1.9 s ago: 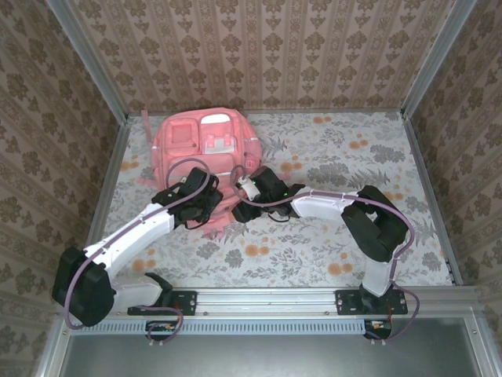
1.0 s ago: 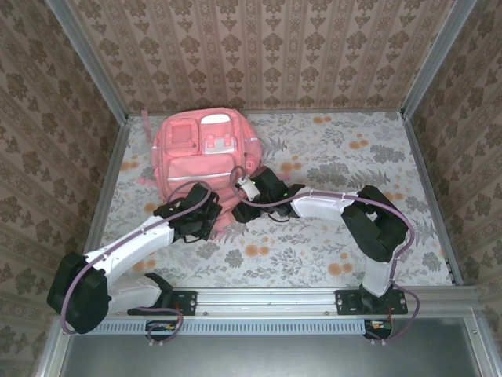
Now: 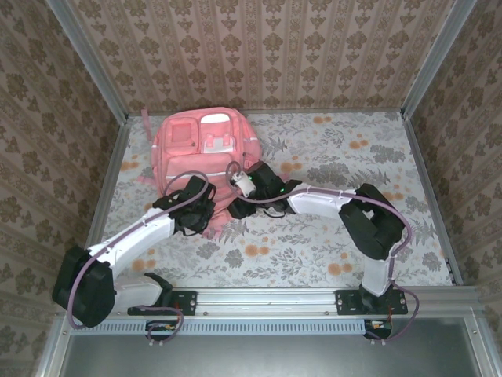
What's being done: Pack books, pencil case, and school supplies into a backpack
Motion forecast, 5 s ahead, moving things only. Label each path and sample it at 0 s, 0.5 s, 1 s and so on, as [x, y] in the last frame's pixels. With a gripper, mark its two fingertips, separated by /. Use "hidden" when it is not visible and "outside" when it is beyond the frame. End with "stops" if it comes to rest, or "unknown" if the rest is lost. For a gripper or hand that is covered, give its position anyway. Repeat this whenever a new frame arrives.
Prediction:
robot's left gripper: [210, 212]/[210, 212] [208, 217]/[214, 205] [204, 208]/[217, 186] [205, 208]/[219, 187] [199, 208]/[213, 187] [194, 207]/[209, 194] [203, 173]/[221, 174] [215, 179]/[217, 180] [211, 167]/[211, 167] stops
robot's right gripper: [227, 207]/[235, 199] [223, 206]/[232, 198] [222, 208]/[232, 198] [216, 208]/[225, 199] [211, 213]/[219, 206] [222, 196]/[232, 188] [243, 199]/[254, 191] [245, 200]/[256, 193] [224, 204]/[234, 195] [211, 212]/[219, 201] [210, 209]/[218, 195]

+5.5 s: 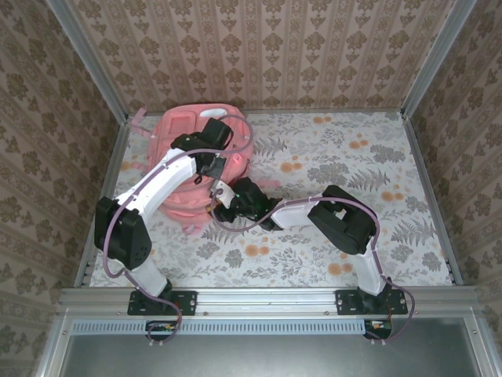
pink backpack: [199, 163] [199, 163] [201, 164] [201, 164] [201, 163] [201, 164] [201, 169] [201, 169] [205, 171] [211, 172] [211, 172]
robot's left gripper: [210, 166]/[210, 166] [210, 166]/[210, 166] [202, 164]/[217, 168] [186, 211]/[201, 202] [200, 212]/[208, 195] [202, 207]/[202, 207] [193, 213]/[193, 213] [198, 209]/[198, 209] [212, 213]/[212, 213] [229, 200]/[254, 186] [142, 198]/[170, 188]
robot's right gripper: [206, 207]/[211, 197] [209, 205]/[209, 205] [217, 204]/[218, 203] [218, 207]/[218, 207] [218, 210]/[218, 209] [217, 209]/[217, 209] [250, 185]/[251, 185] [254, 170]/[255, 170] [265, 166]/[279, 163] [294, 154]/[322, 149] [335, 167]/[366, 169]

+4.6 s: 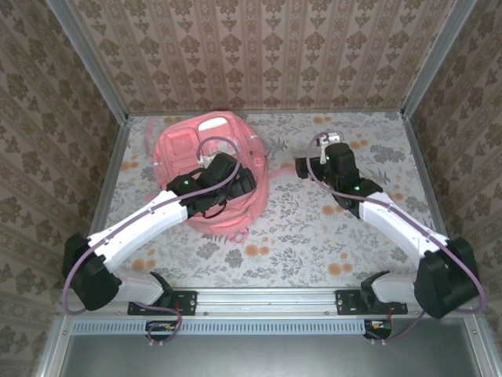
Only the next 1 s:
robot's left gripper: [221, 190]/[248, 178] [134, 205]/[162, 194] [144, 183]/[171, 178]
robot's right gripper: [302, 155]/[331, 151] [336, 172]/[366, 172] [341, 171]/[369, 172]

